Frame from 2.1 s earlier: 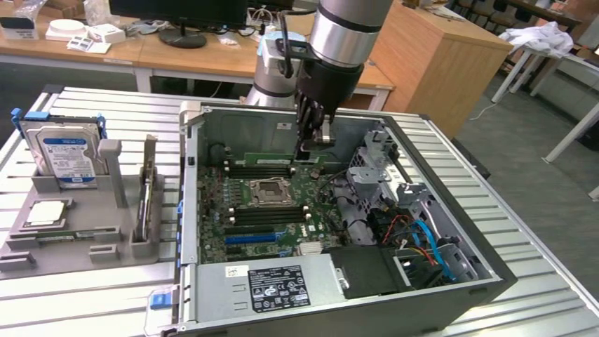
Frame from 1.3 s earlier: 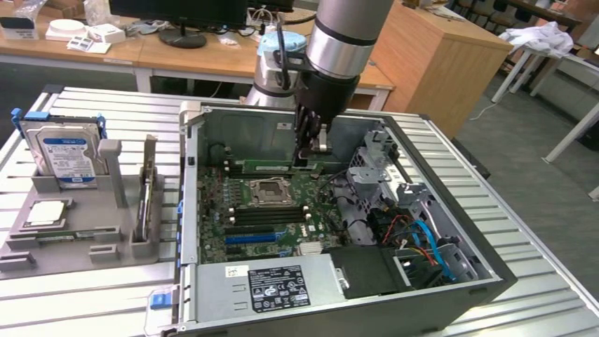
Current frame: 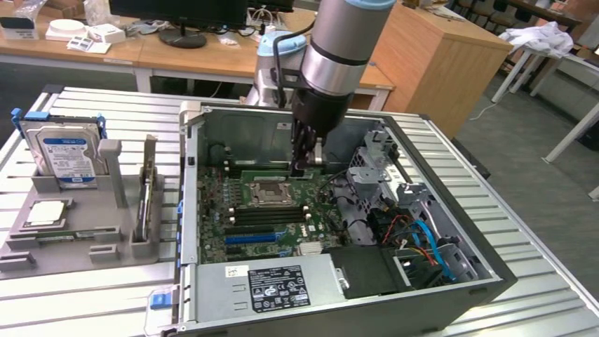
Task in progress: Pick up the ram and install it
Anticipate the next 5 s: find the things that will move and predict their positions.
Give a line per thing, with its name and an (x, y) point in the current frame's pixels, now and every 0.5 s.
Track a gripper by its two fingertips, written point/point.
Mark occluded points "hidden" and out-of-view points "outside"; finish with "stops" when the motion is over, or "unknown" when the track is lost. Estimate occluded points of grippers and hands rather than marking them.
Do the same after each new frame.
green RAM stick: (277, 176) (276, 180) (276, 183) (275, 186) (275, 189) (274, 192) (274, 195) (273, 197) stops
gripper: (295, 174)/(295, 174) (294, 177)/(294, 178) (293, 181)/(293, 182) (292, 184)/(292, 185) (291, 187)/(291, 188) (290, 190)/(290, 191) (289, 193)/(289, 194) (288, 196)/(288, 197) stops

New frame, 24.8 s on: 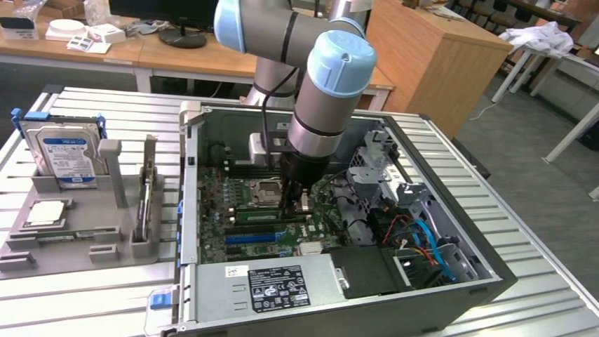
gripper: (284, 210)/(285, 217) (284, 209)/(285, 218) (284, 206)/(286, 215) (286, 199)/(288, 209) (289, 192)/(291, 201) (291, 183)/(293, 193) (293, 175)/(296, 185) (295, 168)/(298, 178) (297, 163)/(300, 172) (298, 159)/(301, 169) (299, 156)/(302, 165)

